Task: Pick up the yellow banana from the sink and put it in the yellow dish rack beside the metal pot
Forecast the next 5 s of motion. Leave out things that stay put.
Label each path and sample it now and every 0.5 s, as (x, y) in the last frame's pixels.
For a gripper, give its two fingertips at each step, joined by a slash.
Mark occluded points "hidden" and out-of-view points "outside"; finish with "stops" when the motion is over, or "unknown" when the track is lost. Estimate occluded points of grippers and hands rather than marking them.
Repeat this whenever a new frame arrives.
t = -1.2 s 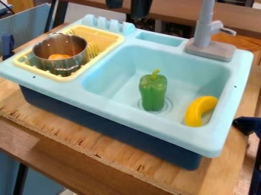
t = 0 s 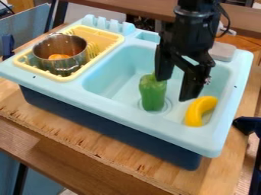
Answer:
yellow banana: (199, 109) (199, 109) (199, 109) (196, 109) (192, 109) (190, 107) (190, 87) (152, 35) (105, 1) (94, 0) (87, 13)
black robot gripper: (163, 79)/(188, 99) (168, 86)/(195, 104) (174, 92)/(202, 109) (180, 98)/(205, 112) (185, 104)/(204, 114) (185, 101)/(199, 108) (184, 78)/(201, 86) outside outside outside (77, 7)/(94, 9)

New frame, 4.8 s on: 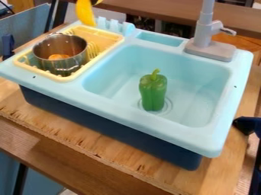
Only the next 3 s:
yellow banana: (86, 8) (89, 20) (96, 30) (98, 36) (98, 38) (99, 41) (99, 43)
black robot gripper: (76, 0)/(94, 4) (79, 16)/(95, 16) (86, 26)/(101, 26) (96, 28)/(113, 30) (110, 24)/(132, 30) (124, 20)/(150, 30) (133, 18)/(161, 31)

